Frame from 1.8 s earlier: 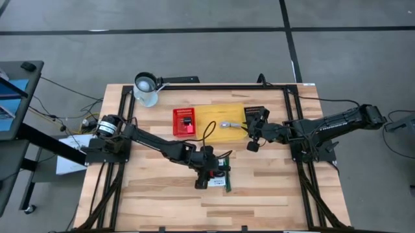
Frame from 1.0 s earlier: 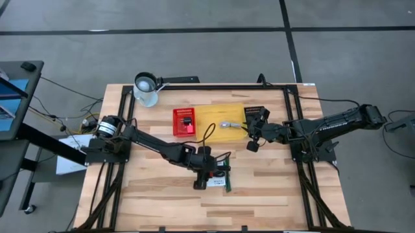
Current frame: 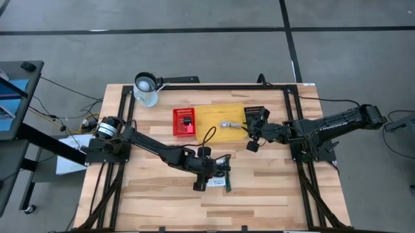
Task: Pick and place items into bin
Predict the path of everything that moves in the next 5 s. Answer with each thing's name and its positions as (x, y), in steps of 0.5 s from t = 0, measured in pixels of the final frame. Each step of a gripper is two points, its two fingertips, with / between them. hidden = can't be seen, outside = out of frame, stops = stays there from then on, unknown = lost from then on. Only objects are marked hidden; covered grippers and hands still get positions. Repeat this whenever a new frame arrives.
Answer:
robot's left gripper: (213, 168)/(212, 177) (213, 170)/(212, 178) (213, 169)/(212, 178) (213, 169)/(212, 177) (213, 171)/(212, 180) (215, 171)/(213, 180) (214, 174)/(213, 178) (213, 176)/(213, 179) (214, 172)/(213, 175) (213, 147)/(212, 150) (218, 126)/(218, 129)

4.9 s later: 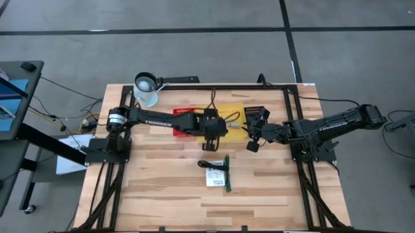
robot's left gripper: (217, 129)/(217, 132) (218, 117)/(218, 121) (218, 114)/(218, 121) (217, 134)/(215, 141) (216, 154)/(214, 161) (217, 158)/(215, 166) (216, 162)/(215, 170) (215, 164)/(213, 172) (214, 163)/(212, 170) (214, 163)/(213, 169) (214, 163)/(213, 167)

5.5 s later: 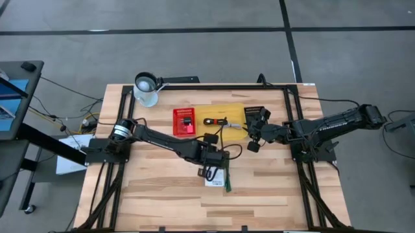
black bundled cable: (213, 162) (215, 144) (214, 121) (215, 114) stops
robot's left gripper: (214, 154)/(213, 157) (216, 133)/(215, 137) (212, 117)/(212, 120) (214, 113)/(213, 117) (214, 112)/(214, 119) (206, 105)/(208, 113) (186, 106)/(188, 115) (176, 113)/(178, 122) (177, 117)/(179, 126) stops
robot's right gripper: (243, 127)/(244, 124) (243, 127)/(244, 124) (243, 127)/(244, 124) (243, 127)/(244, 124) (243, 127)/(244, 124) (242, 129)/(243, 126) (239, 141)/(239, 138) (239, 150)/(240, 147) (231, 160)/(235, 154) (226, 170)/(231, 165) (227, 172)/(232, 167)

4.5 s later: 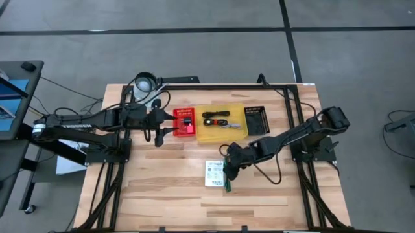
green bundled cable: (228, 173) (228, 173) (228, 173) (228, 173) (228, 173) (228, 173) (228, 173) (229, 173) (232, 172) (234, 172) (234, 156)
robot's right gripper: (226, 170)/(231, 165) (227, 172)/(232, 167) (227, 170)/(232, 166) (227, 169)/(232, 164) (226, 169)/(232, 164) (226, 168)/(231, 164) (226, 170)/(232, 165) (226, 171)/(231, 167) (227, 171)/(231, 167) (230, 168)/(230, 168) (234, 157)/(234, 157)

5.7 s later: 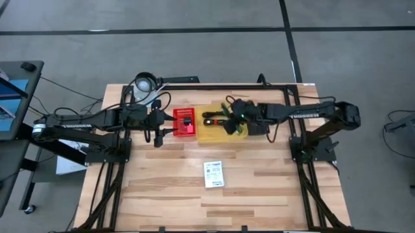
robot's left gripper: (177, 120)/(178, 128) (177, 120)/(178, 129) (177, 121)/(177, 129) (178, 124)/(178, 133) (194, 137)/(192, 145) (194, 139)/(191, 147) (193, 144)/(190, 152) (192, 145)/(190, 153) (190, 152)/(189, 160) (197, 164)/(196, 172) (199, 170)/(198, 177)
robot's right gripper: (228, 116)/(228, 115) (227, 116)/(228, 114) (225, 119)/(226, 116) (232, 149)/(232, 144) (233, 158)/(235, 156) (233, 165)/(235, 163) (232, 166)/(236, 163) (233, 168)/(236, 164) (234, 169)/(237, 165) (235, 167)/(239, 164) (234, 165)/(238, 162)

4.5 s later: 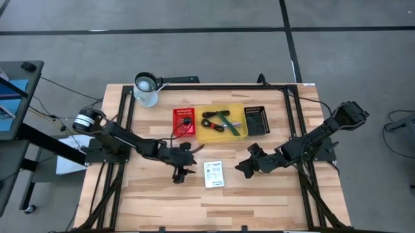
robot's left gripper: (197, 164)/(196, 172) (199, 170)/(198, 177) (204, 172)/(202, 180) (204, 172)/(202, 180) (203, 175)/(201, 182) stops
robot's right gripper: (235, 167)/(239, 164) (234, 165)/(238, 162) (234, 164)/(237, 161) (226, 170)/(229, 168) (222, 171)/(225, 169) (223, 172)/(226, 170) stops

